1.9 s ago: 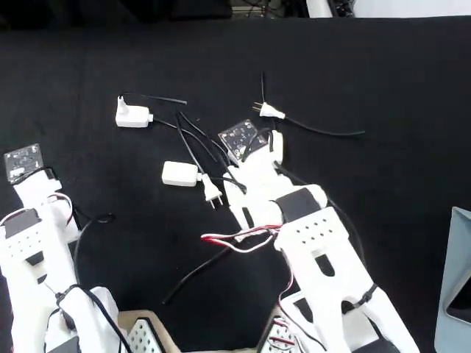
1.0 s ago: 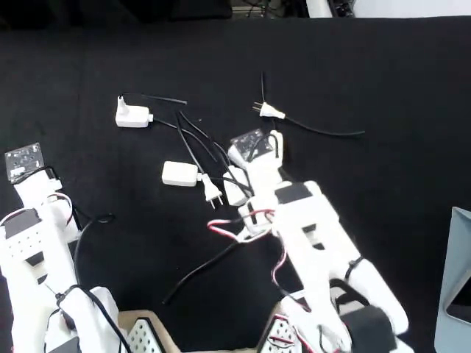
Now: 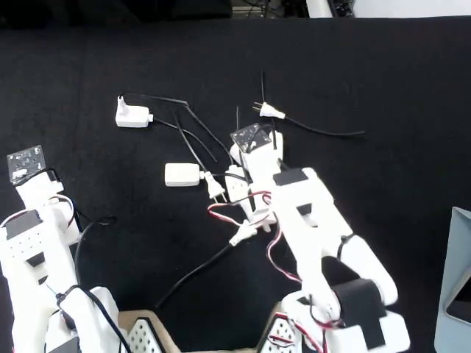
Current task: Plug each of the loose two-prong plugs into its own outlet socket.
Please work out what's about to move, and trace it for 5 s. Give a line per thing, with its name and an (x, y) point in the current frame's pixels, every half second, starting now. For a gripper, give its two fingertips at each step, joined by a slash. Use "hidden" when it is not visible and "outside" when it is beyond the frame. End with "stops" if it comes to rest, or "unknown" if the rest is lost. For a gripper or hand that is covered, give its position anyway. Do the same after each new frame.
white two-prong plug with black cord: (256, 218) (260, 221) hidden hidden (169, 205) (172, 208) (174, 212) (200, 191) (232, 164) (237, 163) (238, 163)
left gripper: (70, 227)/(63, 229) (70, 227)/(63, 229) (85, 208)/(77, 210) (113, 188)/(103, 189) (140, 169)/(129, 169) (157, 174)/(147, 172) (170, 190)/(162, 185) (172, 192)/(163, 186) (170, 190)/(160, 183) (181, 194)/(171, 171) (189, 187)/(179, 161)
right gripper: (249, 222)/(265, 215) (253, 224)/(268, 217) (232, 204)/(245, 194) (201, 202)/(213, 194) (171, 200)/(180, 194) (169, 202)/(177, 196) (171, 205)/(179, 199) (195, 189)/(206, 182) (224, 168)/(240, 160) (230, 165)/(246, 160) (231, 165)/(247, 160)

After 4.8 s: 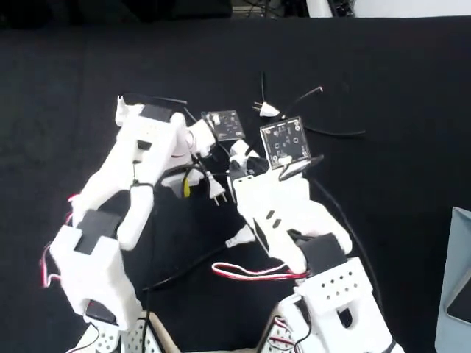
white outlet socket with black cord: (183, 174) (183, 171) (172, 181) (174, 193) stops
white two-prong plug with black cord: (214, 188) (214, 169) (197, 174) (202, 189) stops
left gripper: (187, 194)/(177, 163) (191, 176)/(182, 160) (185, 181)/(169, 166) (192, 193)/(168, 172) (151, 174)/(134, 156) (167, 186)/(146, 169) (183, 198)/(159, 182) (194, 209)/(167, 192) (184, 211)/(161, 193) (174, 214)/(154, 194) (167, 212)/(148, 191)

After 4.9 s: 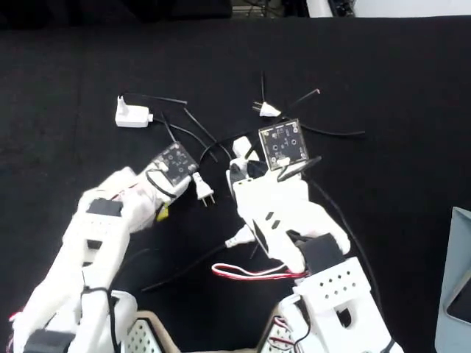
white outlet socket with black cord: (174, 190) (174, 190) (174, 190) (177, 192) (180, 193) (183, 195) (178, 192) (173, 188) (171, 187) (168, 183) (165, 180)
white two-prong plug with black cord: (238, 165) (238, 167) (238, 169) (238, 169) (238, 169) (238, 169) (237, 170) (236, 170) (230, 172) (216, 176) (191, 176)
left gripper: (166, 216)/(149, 194) (168, 197)/(147, 179) (170, 179)/(146, 164) (172, 191)/(149, 175) (174, 204)/(152, 186) (176, 217)/(155, 197) (170, 209)/(149, 193) (165, 202)/(143, 188) (175, 202)/(151, 188) (157, 191)/(133, 182) (130, 187)/(106, 184)
right gripper: (232, 167)/(248, 162) (232, 168)/(248, 163) (232, 170)/(248, 165) (232, 170)/(248, 165) (232, 170)/(248, 165) (232, 170)/(248, 165) (231, 171)/(247, 165) (230, 172)/(246, 166) (223, 175)/(239, 168) (208, 180)/(224, 172) (184, 181)/(198, 172)

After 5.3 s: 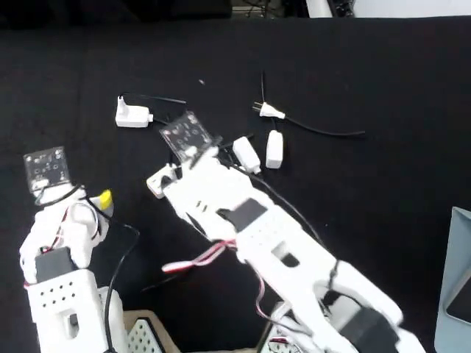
white outlet socket with black cord: (165, 180) (163, 179) (164, 179) (164, 178) (162, 176) hidden (152, 133) stops
white two-prong plug with black cord: (169, 174) (155, 167) (155, 171) (156, 176) (152, 176) hidden (144, 131) stops
right gripper: (163, 179)/(177, 169) (149, 173)/(162, 163) (149, 177)/(163, 166) (150, 183)/(163, 172) (148, 184)/(160, 172) (140, 147)/(152, 136) (139, 136)/(151, 125) (160, 153)/(176, 142) (189, 175)/(210, 165) (186, 184)/(208, 172) (185, 187)/(206, 174)

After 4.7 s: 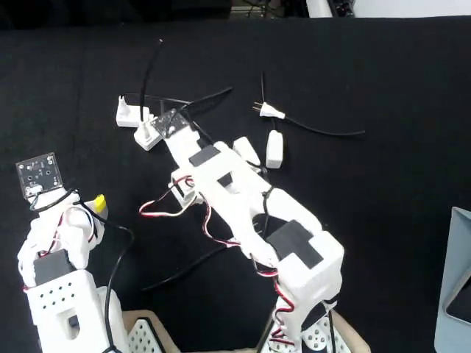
right gripper: (184, 188)/(205, 174) (185, 186)/(206, 173) (183, 184)/(205, 171) (188, 184)/(208, 172) (185, 183)/(205, 170) (184, 185)/(204, 171) (183, 187)/(204, 173) (185, 187)/(205, 174) (192, 186)/(208, 175) stops

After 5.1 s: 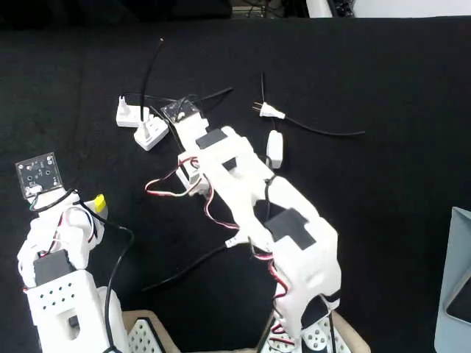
white two-prong plug with black cord: (202, 185) hidden hidden hidden (187, 195) (221, 177) (287, 159) (305, 157) (312, 158) stops
white two-prong plug with black cord: (241, 237) (241, 237) hidden hidden hidden (241, 237) (241, 237) (241, 237) (241, 237) (230, 236) (219, 234)
white outlet socket with black cord: hidden hidden hidden hidden (241, 190) hidden (241, 190) (241, 190) (241, 190) (228, 192) (222, 193)
white outlet socket with black cord: (247, 155) hidden hidden hidden (247, 155) hidden (247, 155) (247, 155) (247, 155) (240, 155) (234, 153)
left gripper: (102, 195)/(79, 197) (102, 195)/(79, 197) (129, 187)/(98, 188) (156, 180)/(117, 179) (169, 176)/(125, 174) (170, 180)/(126, 175) (202, 187)/(156, 176) (233, 172)/(189, 163) (265, 152)/(222, 146) (254, 152)/(226, 149) (244, 148)/(223, 145)
right gripper: (194, 185)/(208, 175) (194, 175)/(208, 165) (184, 188)/(198, 177) (175, 200)/(188, 189) (179, 201)/(193, 190) (211, 182)/(228, 173) (277, 159)/(296, 158) (296, 155)/(314, 156) (302, 156)/(320, 157) stops

